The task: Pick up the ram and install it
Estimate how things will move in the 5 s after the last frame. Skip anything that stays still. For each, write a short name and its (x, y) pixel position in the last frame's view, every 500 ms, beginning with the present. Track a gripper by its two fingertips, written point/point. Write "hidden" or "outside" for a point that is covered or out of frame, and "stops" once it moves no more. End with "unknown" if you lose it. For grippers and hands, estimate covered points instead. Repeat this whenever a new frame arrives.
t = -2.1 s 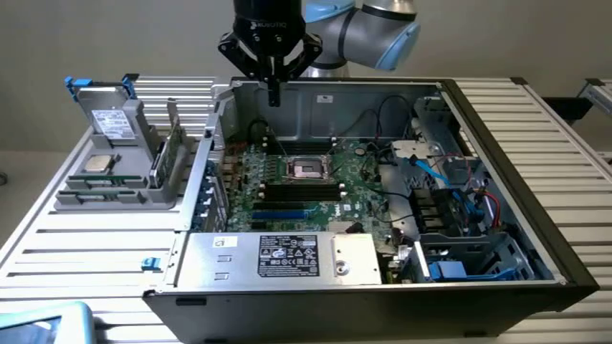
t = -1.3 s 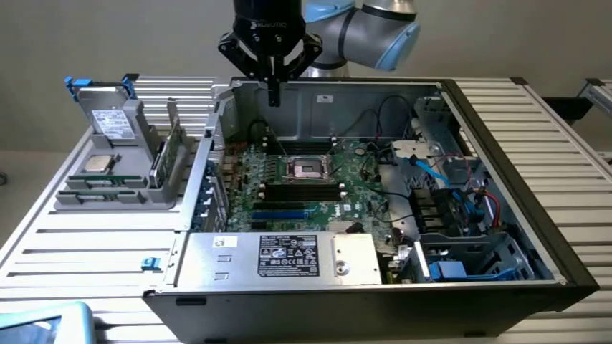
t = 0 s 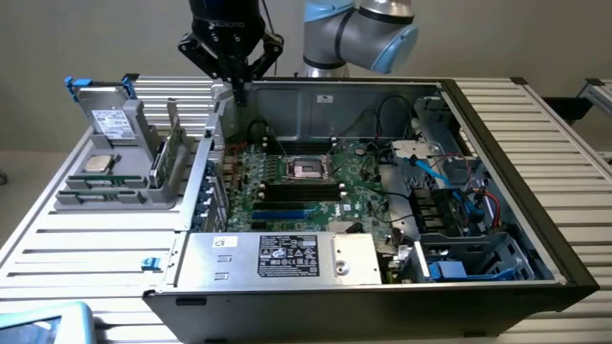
gripper: (240, 101)/(240, 101) (224, 101)/(223, 101) (208, 102)/(207, 102) (192, 102)/(191, 102) (176, 103)/(175, 103) (160, 104)/(159, 104) (144, 106)/(144, 105) (129, 108)/(129, 108) (114, 110)/(114, 110) (99, 113)/(99, 113) (85, 115)/(84, 115)

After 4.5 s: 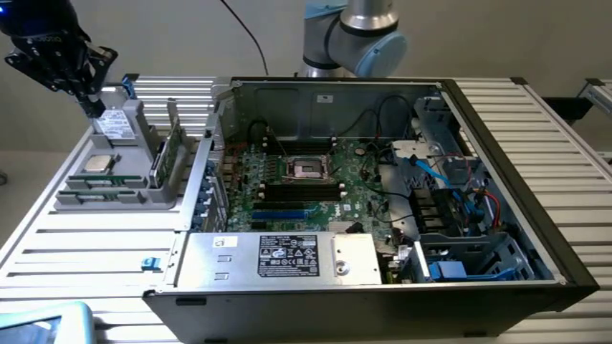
gripper: (99, 113)/(99, 113) (85, 115)/(84, 115) (71, 117)/(70, 117) (65, 117)/(65, 117) stops

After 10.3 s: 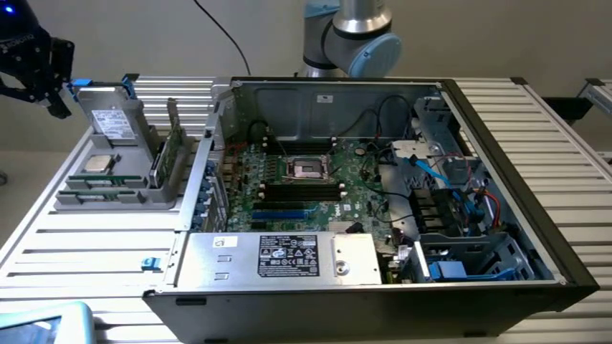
gripper: (63, 115)/(62, 115) (62, 115)/(62, 115) (62, 115)/(62, 115) (61, 116)/(61, 116) (61, 116)/(61, 116) (61, 116)/(61, 116) (61, 116)/(61, 116) (61, 116)/(61, 116) (62, 115)/(60, 117) (66, 111)/(56, 123) (70, 113)/(56, 129)

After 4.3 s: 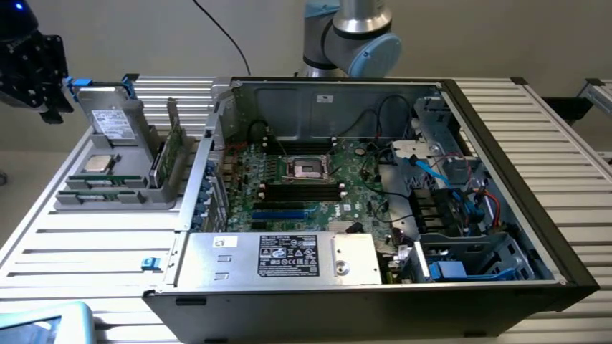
gripper: (65, 112)/(57, 121) (68, 112)/(56, 126) (73, 115)/(59, 131) (77, 120)/(64, 136) (79, 125)/(67, 141) (81, 131)/(69, 148) (84, 137)/(72, 153) (86, 142)/(75, 158) (88, 146)/(77, 163) (92, 152)/(81, 168) (95, 156)/(84, 173)

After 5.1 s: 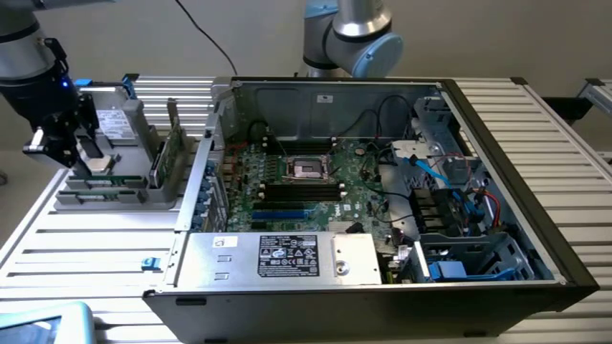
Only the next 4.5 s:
gripper: (95, 157)/(85, 174) (97, 162)/(87, 179) (101, 166)/(91, 183) (103, 170)/(93, 187) (105, 175)/(96, 192) (108, 178)/(98, 195) (110, 182)/(101, 199) stops

